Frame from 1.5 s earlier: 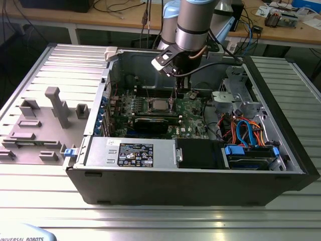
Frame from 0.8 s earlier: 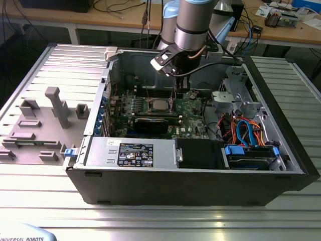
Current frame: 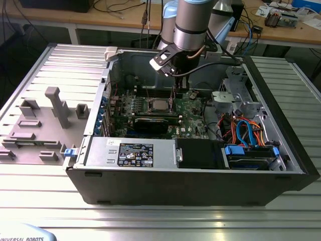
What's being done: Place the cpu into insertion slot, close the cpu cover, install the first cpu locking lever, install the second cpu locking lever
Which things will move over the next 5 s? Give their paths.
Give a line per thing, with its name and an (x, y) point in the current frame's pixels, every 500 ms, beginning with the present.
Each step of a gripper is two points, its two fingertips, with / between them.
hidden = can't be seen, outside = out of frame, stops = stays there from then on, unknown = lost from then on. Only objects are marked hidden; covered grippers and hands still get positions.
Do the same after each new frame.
metal CPU socket cover: (171, 99) (168, 101) (166, 102) (163, 103) stops

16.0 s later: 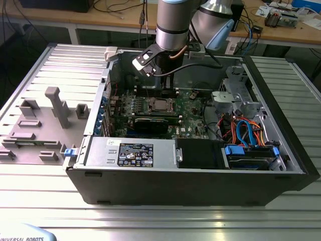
gripper: (164, 98)/(164, 98) (164, 98)/(164, 98) (163, 98)/(163, 98) (161, 98)/(161, 98) (161, 98)/(161, 98) (161, 98)/(161, 98) (161, 98)/(161, 98) (159, 99)/(159, 99) (157, 100)/(157, 100) (154, 103)/(154, 102) (154, 105)/(154, 105)

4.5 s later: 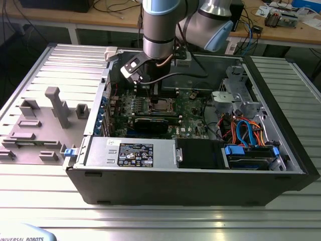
gripper: (154, 103)/(154, 102) (154, 105)/(154, 105) (153, 106)/(153, 106) (154, 105)/(154, 105) (157, 105)/(157, 105) (162, 105)/(162, 105) (162, 105)/(162, 105) (162, 105)/(162, 105) (162, 104)/(162, 104) stops

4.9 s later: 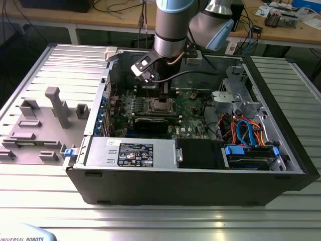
gripper: (162, 102)/(162, 102) (162, 101)/(162, 101) (162, 101)/(162, 101) (162, 100)/(162, 100) (163, 100)/(163, 100) (163, 100)/(162, 100) (163, 99)/(163, 99) (163, 97)/(163, 97) (163, 95)/(163, 95) (163, 93)/(163, 93) (164, 90)/(164, 90)

